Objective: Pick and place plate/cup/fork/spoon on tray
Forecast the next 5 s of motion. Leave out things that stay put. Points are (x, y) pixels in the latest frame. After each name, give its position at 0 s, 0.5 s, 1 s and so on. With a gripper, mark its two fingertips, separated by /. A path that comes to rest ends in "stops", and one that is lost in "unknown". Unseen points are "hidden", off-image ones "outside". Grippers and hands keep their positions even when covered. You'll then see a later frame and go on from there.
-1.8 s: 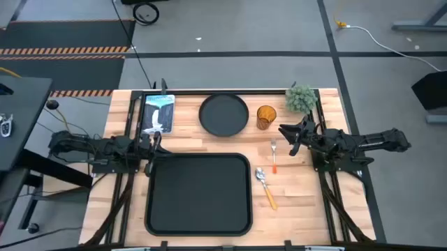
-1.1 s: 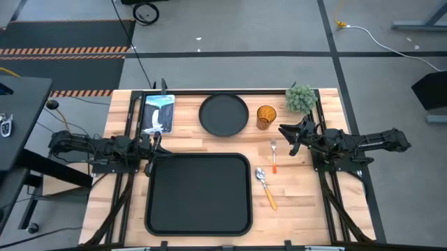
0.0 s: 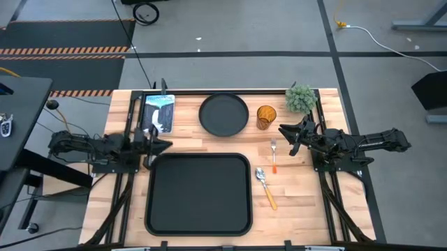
amber cup: (266, 117) (266, 117) (266, 117) (266, 117) (266, 117) (266, 117) (266, 117) (266, 117) (265, 118) (262, 117) (257, 128)
left gripper: (172, 142)/(172, 144) (180, 125)/(180, 127) (197, 112)/(197, 114) (227, 110)/(227, 112) (251, 114)/(251, 116) (258, 115)/(257, 121) (261, 113)/(260, 124) (263, 112)/(262, 126) (263, 112)/(261, 126) (261, 111)/(260, 125) (257, 122)/(255, 135)

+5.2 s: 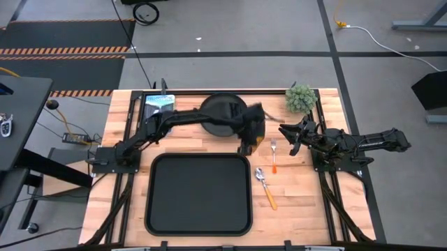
amber cup: (255, 136) hidden hidden hidden hidden hidden (240, 164) stops
round black plate: (223, 115) (223, 115) (223, 115) (223, 115) (223, 115) (223, 115) (223, 115) (223, 115) (223, 115) (221, 118) (215, 118)
left gripper: (255, 130)/(253, 143) (245, 158)/(243, 171) (243, 158)/(241, 171) (242, 158)/(240, 171) (241, 155)/(238, 173) (237, 148)/(231, 159) (226, 132)/(219, 140) (212, 114)/(207, 122) (209, 114)/(203, 121) (209, 111)/(203, 117) (205, 107)/(200, 107)

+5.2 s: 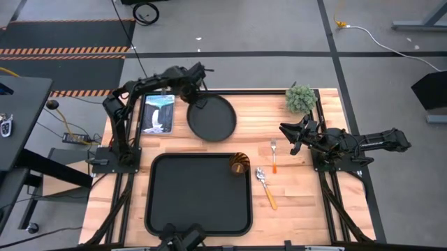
round black plate: (212, 118) (193, 140) (195, 174) (210, 199) (220, 203) stops
left gripper: (202, 105)/(198, 102) (191, 120)/(188, 115) (196, 154)/(196, 148) (208, 181)/(207, 175) (212, 186)/(211, 180) (210, 187)/(207, 180) (203, 186)/(197, 182) (186, 182)/(176, 182) (176, 173)/(168, 172) (183, 158)/(179, 159) (186, 149)/(186, 152)
right gripper: (281, 123)/(279, 128) (281, 123)/(279, 128) (281, 123)/(279, 128) (281, 123)/(279, 128) (281, 123)/(279, 128) (281, 123)/(279, 128) (280, 125)/(279, 129) (276, 134)/(274, 137) (271, 145)/(272, 148) (270, 151)/(275, 153) (269, 155)/(277, 155)

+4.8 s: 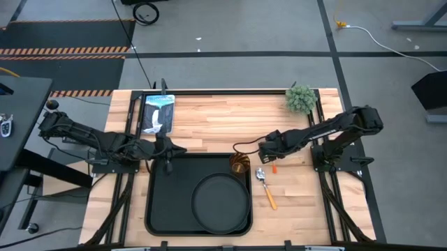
fork with orange handle: (274, 156) (274, 156) (276, 155) (275, 151) (254, 138) (223, 136) (212, 136) (198, 148) (190, 149) (191, 152) (192, 153)
left gripper: (186, 149)/(186, 151) (186, 150)/(186, 152) (186, 150)/(185, 152) (186, 149)/(185, 151) (186, 144)/(186, 149) (188, 144)/(189, 150) (194, 144)/(194, 155) (193, 148)/(192, 162) (194, 147)/(192, 163) (195, 149)/(193, 161) (195, 153)/(194, 158)
right gripper: (269, 155)/(277, 155) (270, 155)/(277, 155) (274, 153)/(277, 153) (272, 149)/(275, 149) (251, 135)/(254, 137) (220, 133)/(222, 135) (206, 131)/(207, 134) (195, 143)/(195, 146) (187, 146)/(187, 149) (188, 149)/(188, 151) (189, 149)/(189, 152)

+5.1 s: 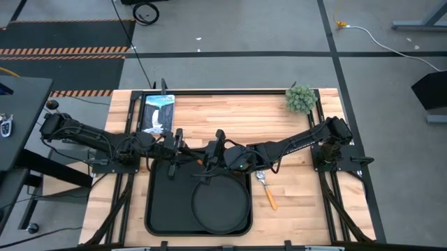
fork with orange handle: (192, 153) (192, 153) (193, 157) (184, 169) (174, 180) (176, 195) (177, 195) stops
left gripper: (195, 154)/(194, 158) (195, 155)/(194, 158) (196, 158)/(194, 160) (184, 170)/(182, 173) (173, 183)/(171, 186) (174, 198)/(171, 202) (175, 199)/(172, 202) (176, 200)/(173, 204) (177, 201)/(174, 205) (178, 197)/(170, 206) (178, 193)/(165, 207)
right gripper: (189, 149)/(189, 152) (191, 147)/(189, 155) (203, 145)/(202, 156) (212, 147)/(212, 158) (222, 148)/(223, 159) (203, 167)/(205, 177) (190, 174)/(193, 185) (184, 180)/(190, 188) (184, 181)/(189, 188) stops

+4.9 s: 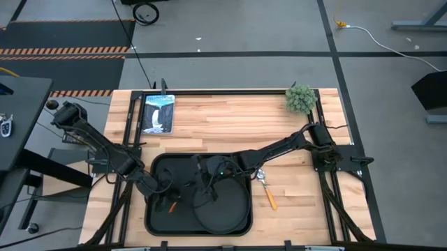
fork with orange handle: (179, 196) (184, 191) (186, 192) (187, 190) (184, 186) (185, 183) (183, 190) (180, 200) stops
left gripper: (178, 194)/(166, 207) (176, 190)/(163, 205) (182, 188)/(170, 204) (183, 187)/(171, 202) (183, 187)/(171, 202) (183, 187)/(171, 202) (181, 189)/(171, 204) (174, 193)/(169, 209) (181, 193)/(180, 206) stops
right gripper: (184, 185)/(186, 187) (186, 183)/(189, 185) (190, 181)/(193, 183) (191, 178)/(194, 181) (187, 175)/(192, 178) (187, 173)/(194, 177) (192, 171)/(200, 176) (204, 166)/(211, 173) (208, 167)/(215, 174) (209, 169)/(216, 176) (209, 172)/(216, 179)

